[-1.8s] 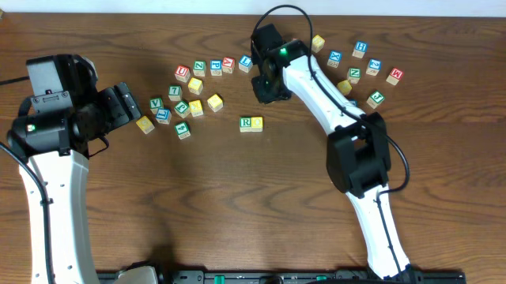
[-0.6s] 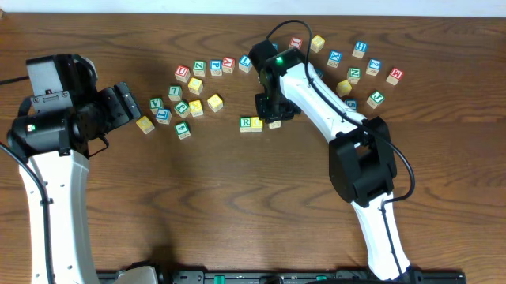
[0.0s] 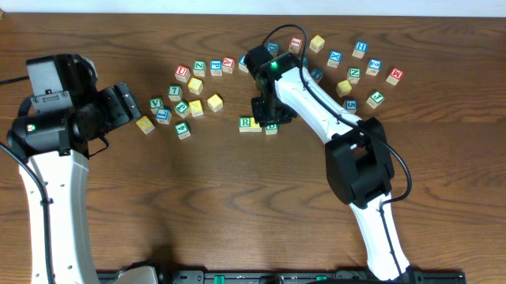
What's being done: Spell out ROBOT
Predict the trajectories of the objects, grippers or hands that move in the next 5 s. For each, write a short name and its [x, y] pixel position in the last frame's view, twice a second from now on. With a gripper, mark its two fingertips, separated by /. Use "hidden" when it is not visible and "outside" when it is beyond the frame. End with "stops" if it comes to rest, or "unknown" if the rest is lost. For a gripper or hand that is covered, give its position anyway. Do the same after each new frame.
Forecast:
robot's right gripper: [265, 124]/[276, 123] [267, 118]/[278, 117] [280, 126]/[280, 126] [275, 136]/[275, 136] [273, 133]/[273, 133] [271, 132]/[271, 132] [270, 132]/[270, 132] [278, 117]/[278, 117] [284, 120]/[284, 120] [279, 121]/[279, 121] [276, 123]/[276, 123]

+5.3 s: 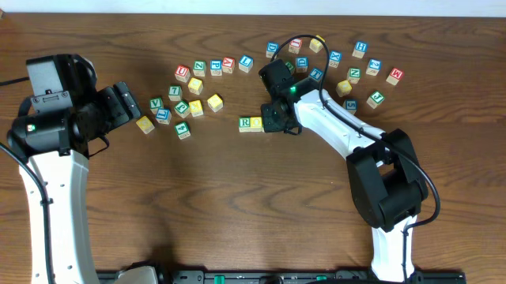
robot's right gripper: [275, 123]/[275, 123] [281, 114]/[286, 114] [305, 87]/[317, 87] [334, 55]/[349, 56] [349, 63]/[367, 68] [345, 63]/[361, 75] [338, 70]/[348, 80] [336, 80]/[347, 90] [337, 76]/[350, 86] [337, 78]/[350, 88] [337, 84]/[348, 90]

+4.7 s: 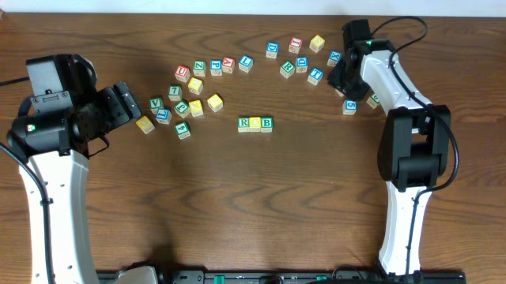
yellow O block: [343, 88] [342, 88] [342, 87] [323, 99] [305, 110] [291, 118] [284, 122] stops
robot's right gripper: [337, 86]/[348, 94] [337, 85]/[348, 90] [337, 85]/[347, 87] [332, 87]/[341, 88] [300, 110]/[309, 110] [281, 122]/[290, 121] [278, 125]/[288, 124] [277, 129]/[288, 128] [282, 104]/[286, 104] [283, 110]/[286, 110] [284, 114]/[288, 113]

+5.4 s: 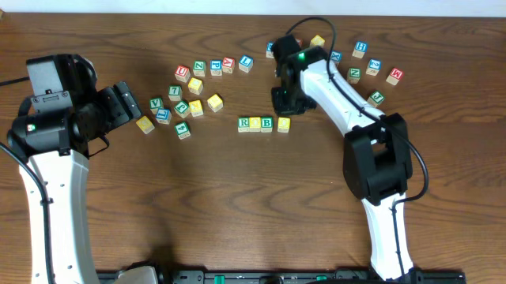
robot's right gripper: [287, 112]/[289, 111] [296, 116]/[296, 116] [292, 123]/[292, 123] [286, 125]/[286, 125] [285, 120]/[285, 120] [279, 130]/[279, 130] [279, 141]/[279, 141] [280, 138]/[280, 138] [279, 136]/[279, 136] [278, 134]/[278, 134] [278, 131]/[278, 131]

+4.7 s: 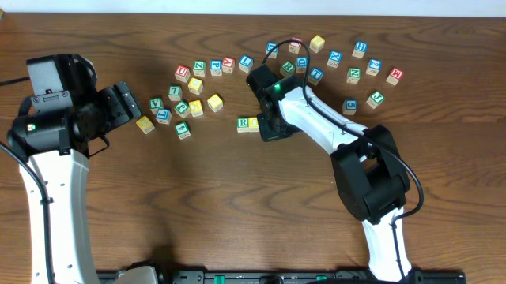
blue T block: [315, 76] hidden [315, 76] [315, 76] [315, 76] [315, 76] [315, 76] [315, 76] hidden [311, 80] [306, 106]
robot's right gripper: [278, 134]/[278, 134] [278, 114]/[279, 114] [299, 97]/[312, 97] [320, 75]/[341, 77] [313, 44]/[329, 47] [317, 54]/[331, 60] [309, 66]/[326, 74] [308, 71]/[324, 78] [309, 75]/[321, 80] [306, 80]/[314, 82] [299, 111]/[308, 111]

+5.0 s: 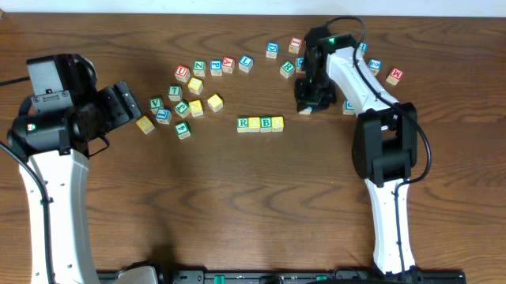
blue T block: [306, 106] [301, 118] [301, 119] [301, 119] [301, 119] [298, 120] [291, 122] stops
robot's right gripper: [299, 111]/[308, 111] [295, 123]/[305, 123] [294, 126]/[307, 126] [309, 101]/[315, 101] [310, 107]/[315, 107] [309, 113]/[312, 113] [297, 117]/[300, 117] [295, 107]/[298, 107] [287, 108]/[291, 108] [288, 111]/[291, 111] [287, 114]/[290, 114]

